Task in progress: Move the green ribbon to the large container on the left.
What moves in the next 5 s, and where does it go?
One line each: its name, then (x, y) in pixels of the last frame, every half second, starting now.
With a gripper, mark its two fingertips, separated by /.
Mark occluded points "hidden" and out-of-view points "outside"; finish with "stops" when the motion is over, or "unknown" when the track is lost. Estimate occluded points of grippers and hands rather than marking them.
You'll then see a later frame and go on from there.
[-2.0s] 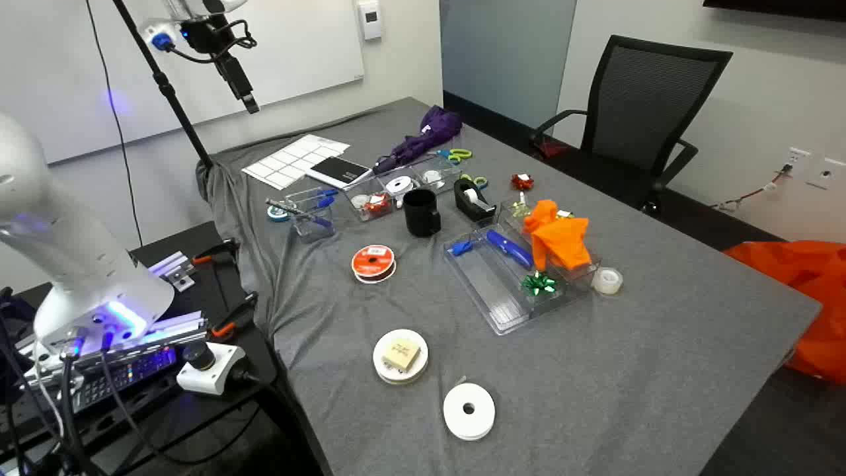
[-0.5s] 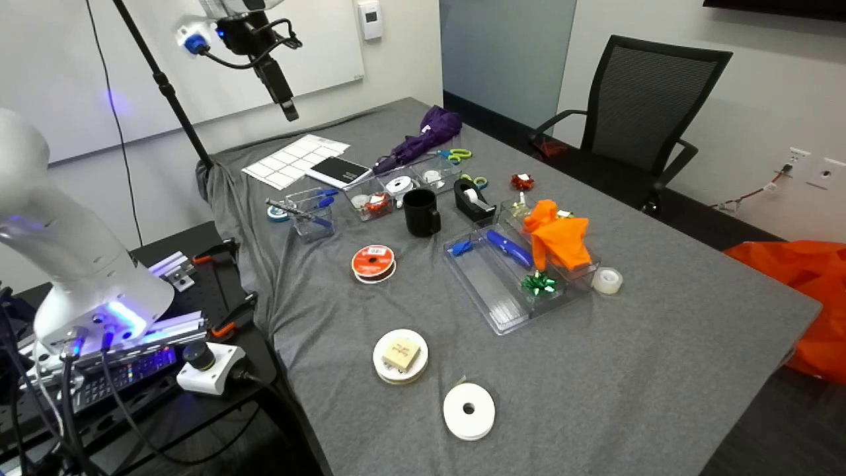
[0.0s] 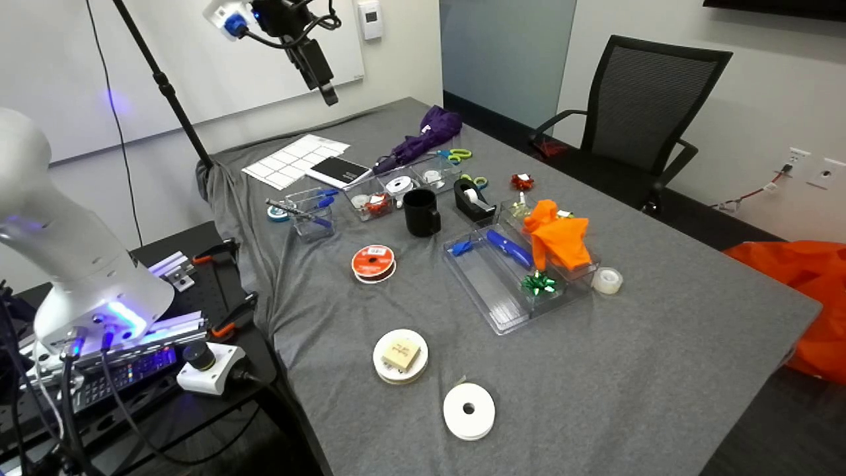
gripper: (332, 102)/(314, 88) (344, 99)/(324, 87) (353, 107)/(332, 93) (405, 142)/(382, 119) (464, 175)/(443, 153) (500, 207)/(479, 187) (502, 206)/(482, 186) (510, 223)/(493, 202) (522, 248)/(508, 228) (536, 276)/(520, 257) (547, 286)/(530, 267)

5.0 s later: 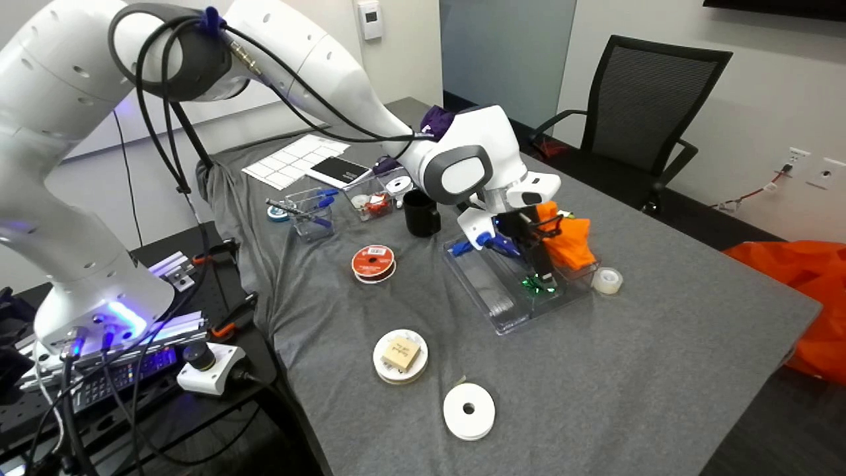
green ribbon bow: (538, 283) (539, 284) (545, 283) (537, 264) (526, 242) (488, 230) (486, 229) (470, 214) (428, 199) (397, 189) (389, 185)
gripper: (547, 286)/(530, 267) (550, 288)/(540, 278) (549, 281)/(548, 280) (561, 247)/(560, 246) (533, 231)/(533, 231) (491, 219)/(491, 219) (491, 219)/(490, 218) (476, 207)/(476, 207) (429, 190)/(429, 190) (393, 180)/(393, 180) (392, 179)/(392, 179)

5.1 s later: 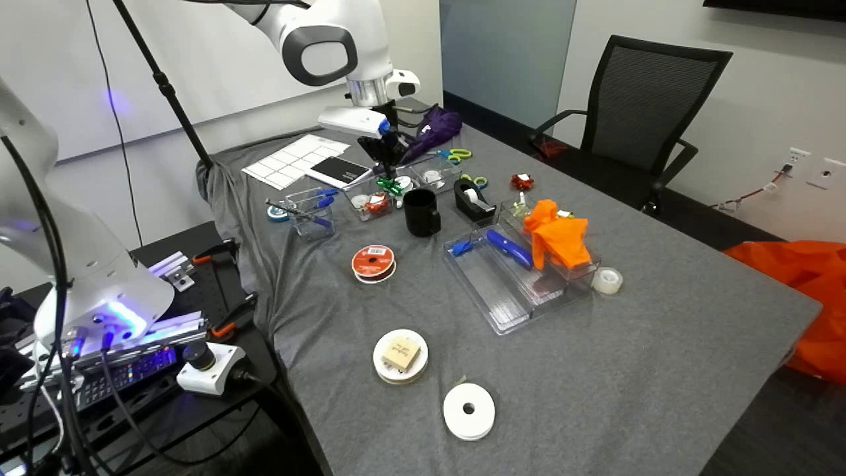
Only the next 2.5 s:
green ribbon bow: (389, 185) (372, 170) (375, 181) (376, 192) (377, 199) (381, 202)
gripper: (391, 178)/(391, 178) (373, 163)/(372, 163) (377, 174)/(376, 174) (379, 187)/(378, 187) (386, 199)/(372, 195) (391, 191)/(361, 186)

